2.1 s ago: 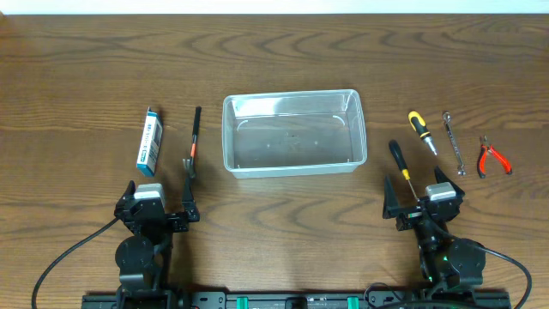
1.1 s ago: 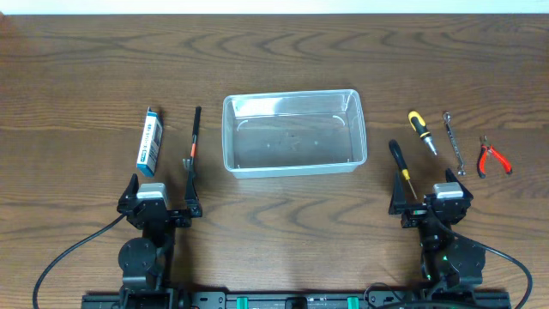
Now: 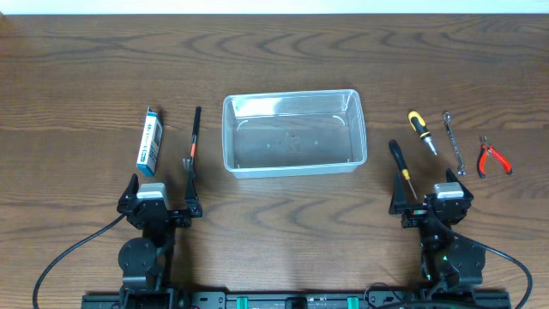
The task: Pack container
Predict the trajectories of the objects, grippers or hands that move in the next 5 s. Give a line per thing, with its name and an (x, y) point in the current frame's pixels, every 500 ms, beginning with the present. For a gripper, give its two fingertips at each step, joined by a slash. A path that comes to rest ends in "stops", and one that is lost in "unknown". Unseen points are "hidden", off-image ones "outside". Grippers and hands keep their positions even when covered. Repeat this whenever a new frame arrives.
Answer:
robot's right gripper: (398, 173)/(445, 170) (397, 173)/(445, 170) (397, 173)/(445, 170) (397, 173)/(445, 169) (392, 173)/(435, 171) (407, 166)/(451, 170) (419, 104)/(468, 111) (413, 68)/(463, 65) (408, 101)/(453, 99) (403, 132)/(438, 126) (393, 143)/(422, 134)

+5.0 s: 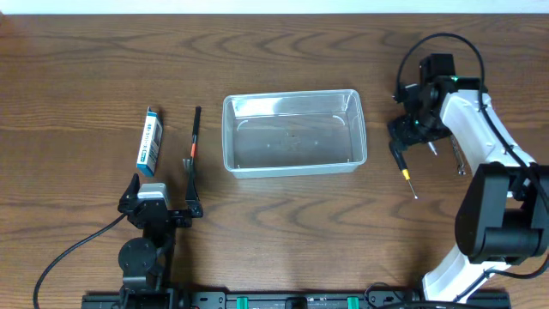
slim black-handled screwdriver: (401, 165) (401, 165) (401, 165) (404, 167) (404, 167) (404, 166) (405, 165) (406, 163) (393, 149) (356, 120) (315, 117)
robot's right gripper: (393, 143)/(422, 134) (386, 154)/(408, 146) (389, 151)/(403, 146) (399, 154)/(414, 150) (398, 155)/(414, 151) (399, 155)/(410, 154) (399, 156)/(406, 155) (401, 151)/(407, 151) (407, 123)/(414, 122) (371, 89)/(378, 87) (278, 112)/(283, 107)

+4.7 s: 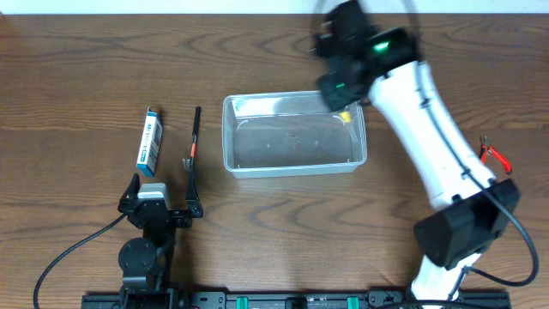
slim black-handled screwdriver: (341, 109) (297, 122) (294, 129) (294, 140) (294, 151) (294, 160) stops
robot's right gripper: (323, 97)/(328, 94) (279, 112)/(282, 106) (280, 124)/(282, 119) (285, 142)/(288, 136) (287, 156)/(293, 141) (274, 128)/(289, 105) (391, 84)/(423, 73) (415, 94)/(446, 86) (409, 115)/(433, 108) (408, 125)/(430, 119) (406, 137)/(427, 130)

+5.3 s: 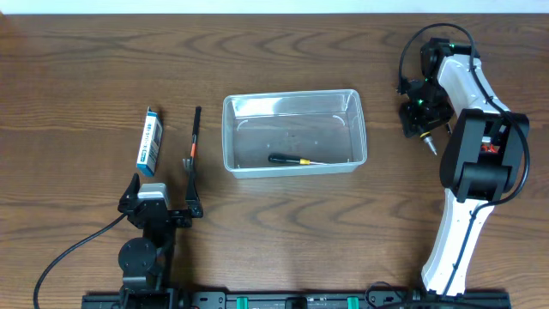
stubby yellow and black screwdriver: (422, 131) (419, 132) (418, 130) (395, 93) (359, 78) (308, 96) (300, 119) (307, 148) (305, 153) stops
robot's right gripper: (407, 135)/(424, 130) (411, 133)/(420, 130) (410, 129)/(419, 126) (408, 82)/(417, 79) (339, 72)/(348, 65) (294, 101)/(299, 92) (295, 126)/(300, 118) (302, 152)/(306, 145) (300, 161)/(308, 145) (289, 134)/(303, 115) (393, 83)/(422, 73)

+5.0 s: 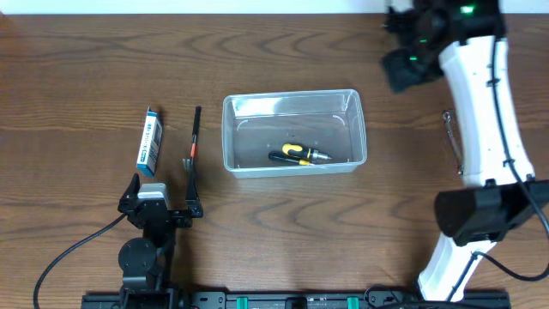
silver wrench: (454, 143) (454, 143) (454, 143) (454, 143) (454, 143) (453, 144) (451, 144) (450, 143) (448, 139) (447, 99) (386, 72)
robot's right gripper: (393, 83)/(422, 73) (440, 116)/(467, 113) (438, 134)/(464, 130) (438, 130)/(461, 126) (434, 140)/(457, 136) (436, 143)/(457, 141) (442, 142)/(451, 142) (444, 142)/(447, 142) (444, 140)/(444, 140) (450, 95)/(450, 95) (370, 55)/(371, 54)

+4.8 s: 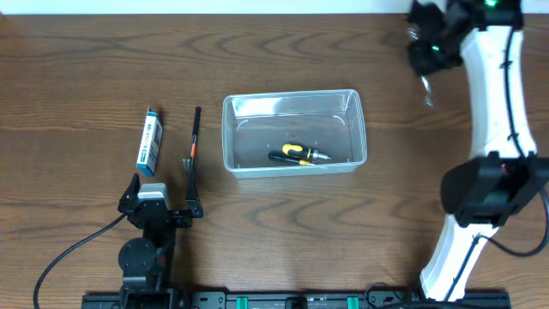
silver wrench: (421, 68) (332, 77) (312, 92) (298, 120) (298, 145) stops
robot's right gripper: (411, 62)/(412, 62) (321, 73)/(322, 72) (297, 90)/(297, 90) (294, 123)/(294, 123) (293, 149)/(296, 142) (292, 150)/(297, 140) (313, 103)/(332, 77) (436, 82)/(462, 80) (455, 116)/(478, 119) (467, 153)/(489, 159) (469, 150)/(490, 155)

